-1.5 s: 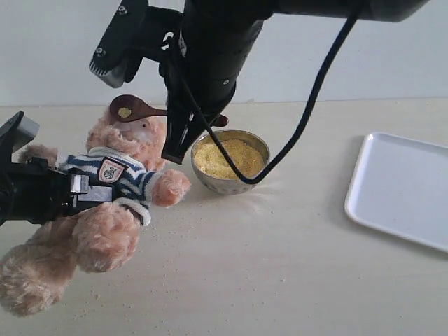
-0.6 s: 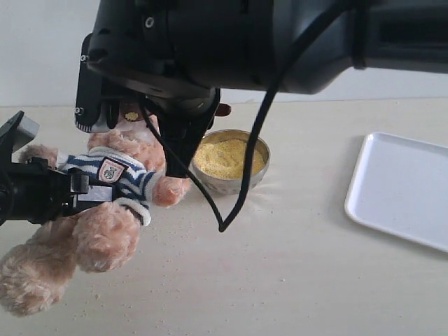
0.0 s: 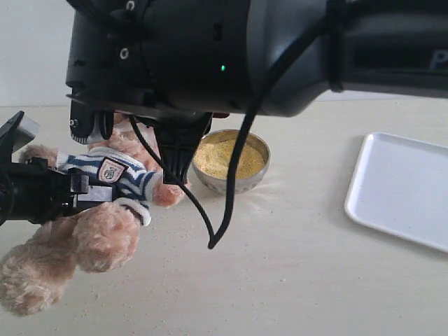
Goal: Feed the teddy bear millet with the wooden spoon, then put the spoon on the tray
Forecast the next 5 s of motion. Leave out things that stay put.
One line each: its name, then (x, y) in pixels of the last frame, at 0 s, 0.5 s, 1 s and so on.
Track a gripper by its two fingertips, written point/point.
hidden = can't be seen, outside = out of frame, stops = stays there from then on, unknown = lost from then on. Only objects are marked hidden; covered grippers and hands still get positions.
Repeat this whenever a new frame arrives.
teddy bear in striped shirt: (96, 202) (96, 202) (96, 202) (96, 202) (96, 198) stops
dark wooden spoon: (172, 111) hidden hidden hidden (277, 123) (273, 130) (269, 138) (265, 145) (262, 151) (256, 152) (244, 143)
robot's left gripper: (106, 198)/(125, 193) (106, 198)/(125, 193) (106, 198)/(125, 193) (106, 198)/(125, 193) (106, 197)/(125, 192) (96, 190)/(117, 186) (101, 192)/(121, 188) stops
robot's right gripper: (194, 121)/(195, 107) (191, 121)/(193, 106) (175, 122)/(175, 107) (181, 115)/(183, 101) (295, 128)/(302, 118) (275, 138)/(281, 129) (280, 144)/(284, 135) (279, 151)/(283, 141) (273, 158)/(277, 148) (269, 160)/(274, 151) (257, 147)/(264, 139)

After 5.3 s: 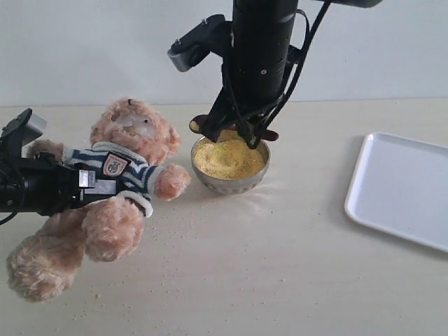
dark wooden spoon: (233, 130) (191, 118) (157, 108) (158, 111) (163, 111) (167, 106) (165, 104) hidden hidden hidden hidden
robot's right gripper: (244, 139)/(252, 132) (204, 127)/(213, 121) (171, 121)/(180, 114) (194, 129)/(200, 119) (176, 119)/(178, 106) (191, 117)/(193, 104) (189, 111)/(190, 97) (193, 118)/(193, 104) (199, 122)/(199, 108) (197, 133)/(198, 120) (198, 128)/(200, 115)

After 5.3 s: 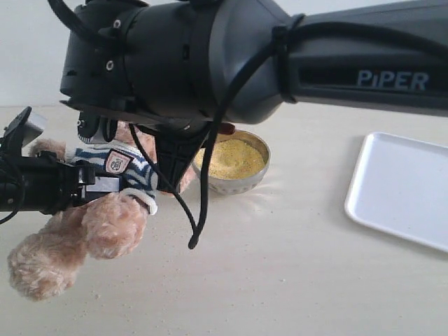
teddy bear in striped shirt: (100, 194) (100, 194) (100, 187) (100, 170) (107, 165) (125, 186) (137, 193) stops
dark wooden spoon: (175, 120) (170, 122) (262, 67) (372, 45) (398, 116) (391, 134) (391, 134) (389, 136) (385, 138) (379, 141) (377, 142)
robot's left gripper: (114, 190)/(132, 184) (114, 190)/(132, 185) (114, 189)/(132, 184) (105, 167)/(124, 162) (110, 173)/(128, 168) (111, 184)/(141, 176) (101, 169)/(142, 159) (50, 95)/(67, 91) outside stops
robot's right gripper: (200, 134)/(203, 121) (192, 136)/(195, 123) (280, 68)/(289, 58) (411, 54)/(423, 48) (408, 151)/(420, 146) (402, 156)/(414, 151) (401, 155)/(413, 150) (400, 155)/(412, 151) (394, 158)/(406, 155) (385, 160)/(397, 157) (385, 161)/(397, 158)

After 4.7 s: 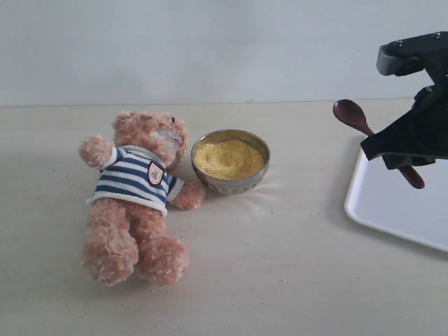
dark wooden spoon: (377, 141) (377, 142) (377, 141) (377, 143) (377, 143) (378, 135) (401, 127) (421, 140) (411, 166) (407, 175) (407, 178)
robot's right gripper: (385, 161)/(397, 158) (385, 162)/(397, 159) (384, 160)/(397, 157) (385, 162)/(397, 159) (385, 163)/(397, 160) (384, 159)/(396, 157) (444, 110)/outside (421, 163)/(433, 163) (414, 181)/(425, 180) (408, 192)/(418, 191) (408, 194)/(419, 193)

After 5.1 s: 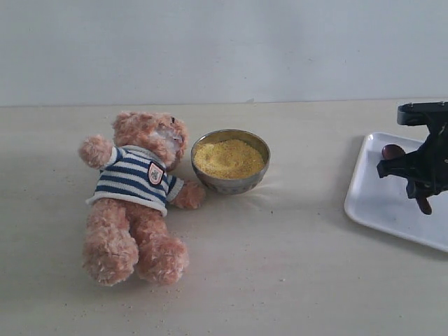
robot's right gripper: (408, 194)/(419, 194) (407, 197)/(422, 197) (405, 184)/(430, 184) outside outside outside outside outside outside stops

